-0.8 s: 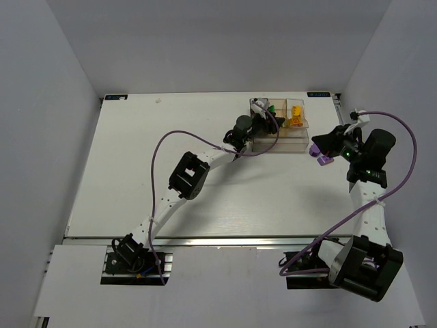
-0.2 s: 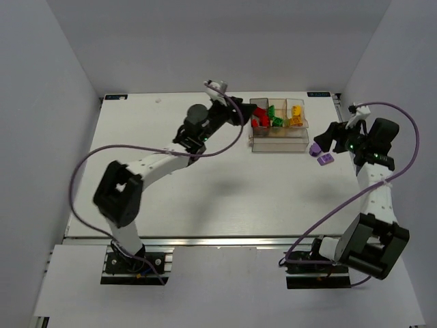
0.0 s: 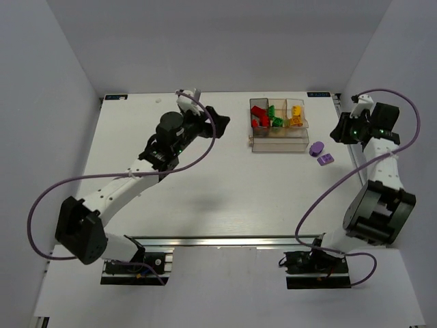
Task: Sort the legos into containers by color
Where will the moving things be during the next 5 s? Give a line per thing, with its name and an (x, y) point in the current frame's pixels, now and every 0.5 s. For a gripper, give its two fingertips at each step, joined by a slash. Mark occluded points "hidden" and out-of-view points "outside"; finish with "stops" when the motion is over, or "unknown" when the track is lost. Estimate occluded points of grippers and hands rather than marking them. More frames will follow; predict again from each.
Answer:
purple rectangular lego brick: (326, 159) (326, 159) (326, 159) (325, 159) (325, 160) (320, 157) (308, 141) (301, 124) (283, 143) stops
robot's left gripper: (211, 114)/(229, 118) (182, 139)/(203, 143) (178, 138)/(200, 142) stops
robot's right gripper: (331, 135)/(337, 134) (321, 158)/(341, 160) (326, 157)/(341, 161) (321, 156)/(337, 165) (323, 155)/(334, 161) (322, 160)/(329, 163) (299, 132)/(306, 130) (283, 129)/(285, 122) (280, 139)/(282, 128) (300, 119)/(313, 113) (314, 131)/(333, 139)

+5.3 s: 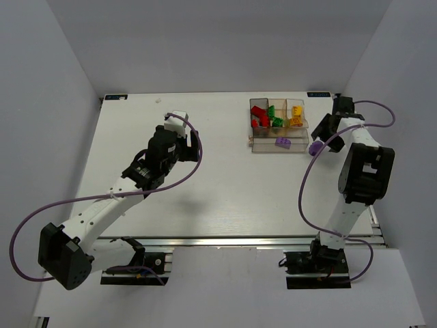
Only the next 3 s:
purple rounded lego brick: (316, 148) (316, 148) (319, 150) (320, 122) (291, 118) (279, 132) (277, 139)
robot's right gripper: (315, 141)/(329, 150) (312, 142)/(325, 152) (315, 145)/(323, 151) (313, 116)/(324, 114) (288, 123)/(291, 113) (276, 137)/(276, 128) (276, 141)/(278, 126)

